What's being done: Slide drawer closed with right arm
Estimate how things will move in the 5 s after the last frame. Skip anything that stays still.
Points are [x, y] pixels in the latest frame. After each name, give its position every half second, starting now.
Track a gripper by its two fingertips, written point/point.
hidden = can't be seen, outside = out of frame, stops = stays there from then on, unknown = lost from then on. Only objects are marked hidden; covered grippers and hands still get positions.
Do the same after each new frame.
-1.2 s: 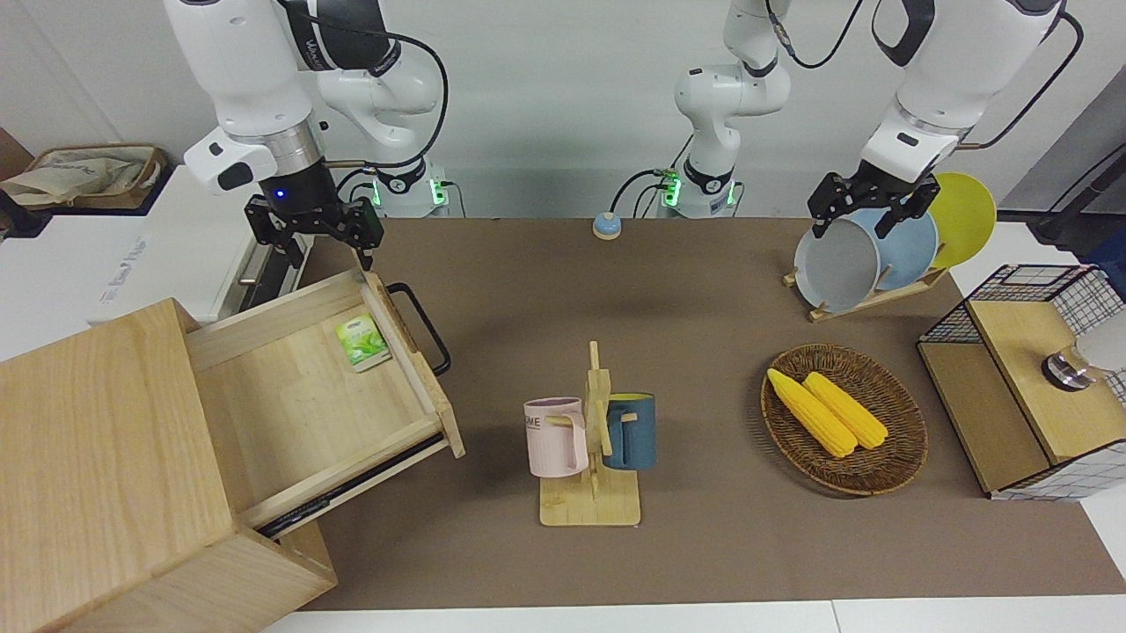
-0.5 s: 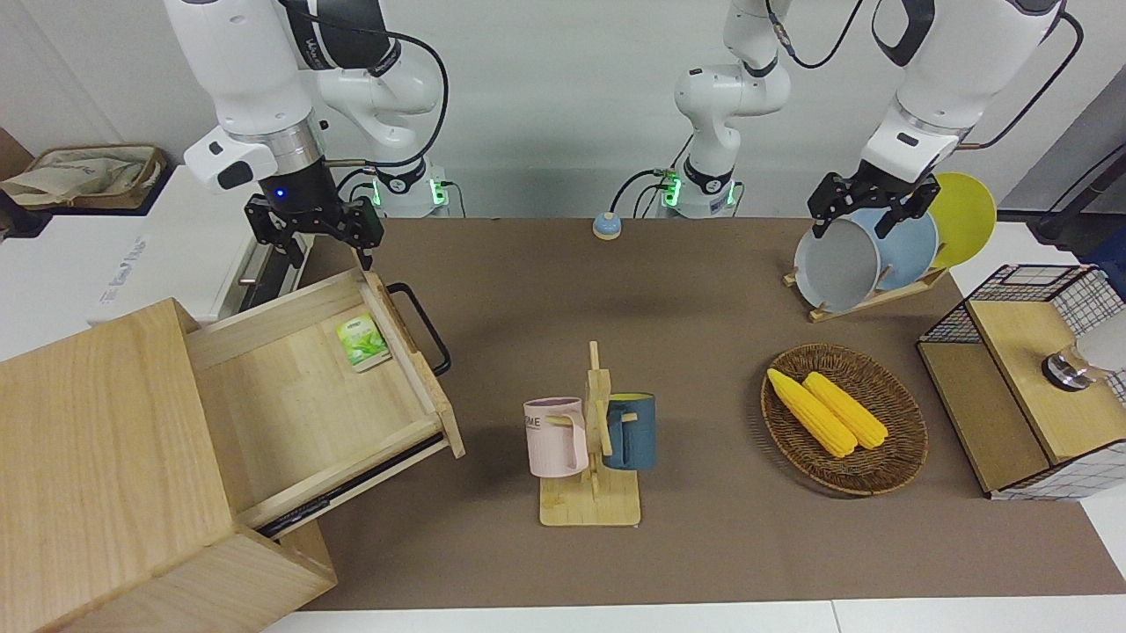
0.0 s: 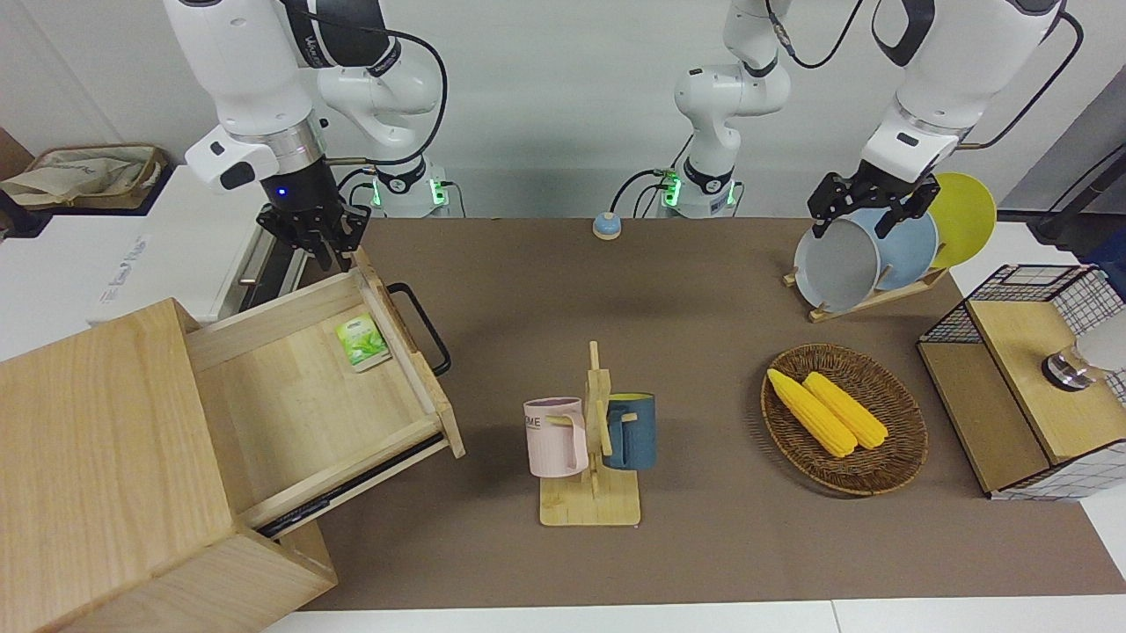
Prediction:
wooden drawer with black handle: [320, 394] [320, 394] [320, 394] [320, 394] [320, 394] [320, 394] [320, 394] [320, 394] [291, 408] [241, 433] [193, 455]
small green packet: [362, 341] [362, 341] [362, 341] [362, 341] [362, 341] [362, 341] [362, 341] [362, 341] [333, 354] [283, 376] [243, 394]
left gripper: [327, 269]/[348, 269] [335, 267]/[343, 267] [379, 271]/[386, 270] [425, 276]/[432, 273] [465, 284]/[472, 280] [470, 313]/[478, 308] [473, 336]/[481, 331] [454, 349]/[463, 344] [420, 361]/[428, 356] [369, 377]/[377, 372] [321, 392]/[330, 388]

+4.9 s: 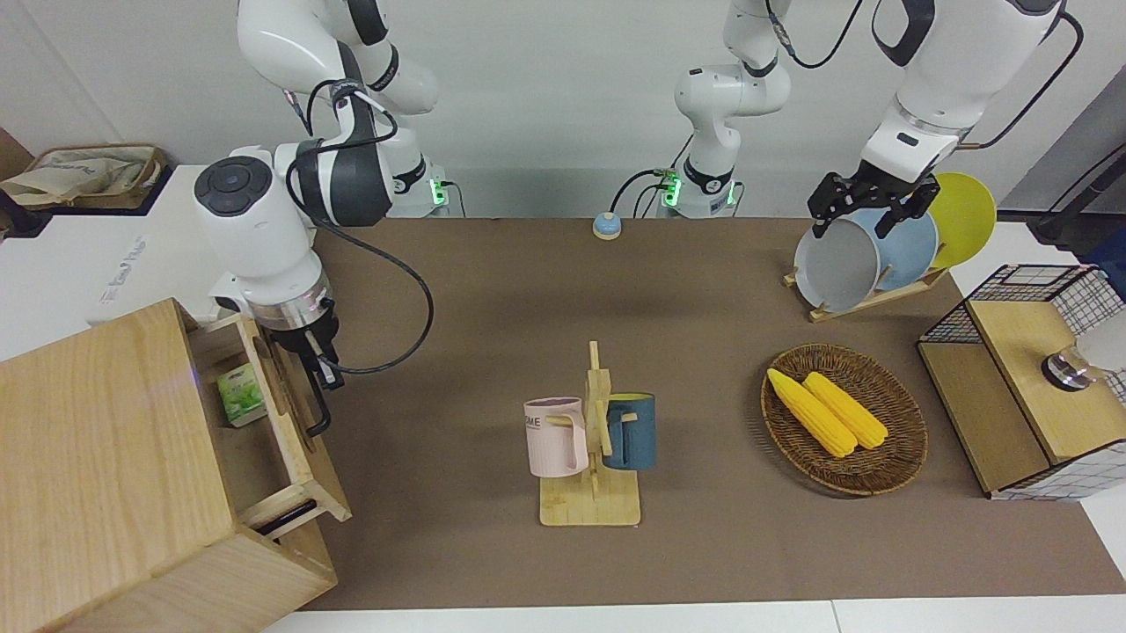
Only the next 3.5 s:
wooden drawer with black handle: [201, 452] [173, 465] [158, 472] [151, 476] stops
left gripper: [327, 390]/[336, 385] [303, 398]/[312, 394] [308, 397]/[317, 393] [327, 391]/[335, 386] [356, 355]/[364, 351] [370, 283]/[377, 281] [329, 248]/[342, 249] [308, 248]/[333, 250]

